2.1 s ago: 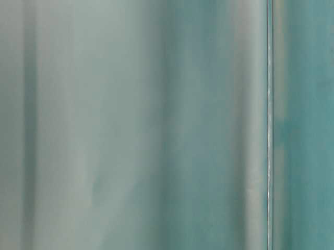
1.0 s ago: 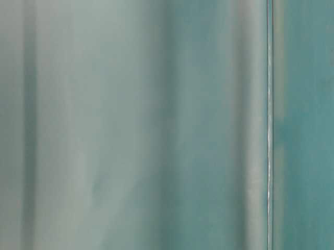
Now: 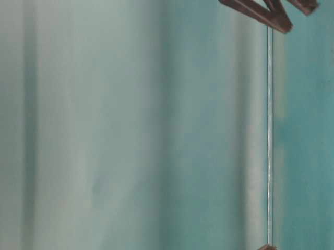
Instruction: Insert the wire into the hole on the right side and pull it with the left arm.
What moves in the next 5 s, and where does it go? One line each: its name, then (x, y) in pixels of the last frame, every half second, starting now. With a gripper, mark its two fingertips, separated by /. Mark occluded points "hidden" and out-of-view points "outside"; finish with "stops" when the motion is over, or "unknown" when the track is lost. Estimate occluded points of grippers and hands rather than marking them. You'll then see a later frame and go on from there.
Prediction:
thin white wire: hidden hidden hidden hidden hidden hidden hidden hidden (279, 63) (258, 56) (251, 49)
left gripper: (272, 246)/(296, 249) (283, 241)/(307, 249) (294, 237)/(318, 249) (294, 236)/(318, 249) (294, 236)/(318, 249) (294, 236)/(318, 249) (293, 235)/(317, 249) (286, 228)/(309, 246) (274, 218)/(296, 234) (262, 209)/(280, 223) (251, 210)/(266, 232)
right gripper: (288, 30)/(313, 10) outside outside outside outside outside outside (325, 71)/(326, 66) (276, 63)/(282, 58) (257, 50)/(263, 45) (251, 31)/(258, 26)

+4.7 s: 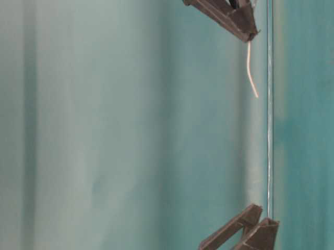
thin white wire: (249, 51) (253, 48) (261, 40) (301, 39) hidden hidden hidden hidden hidden hidden hidden
left gripper: (259, 206)/(275, 221) (245, 212)/(260, 240) (270, 219)/(286, 249) (292, 216)/(314, 249) outside outside outside outside outside outside outside
right gripper: (248, 41)/(255, 35) (253, 24)/(260, 19) (263, 9)/(270, 5) (301, 5)/(308, 2) outside outside outside outside outside outside outside

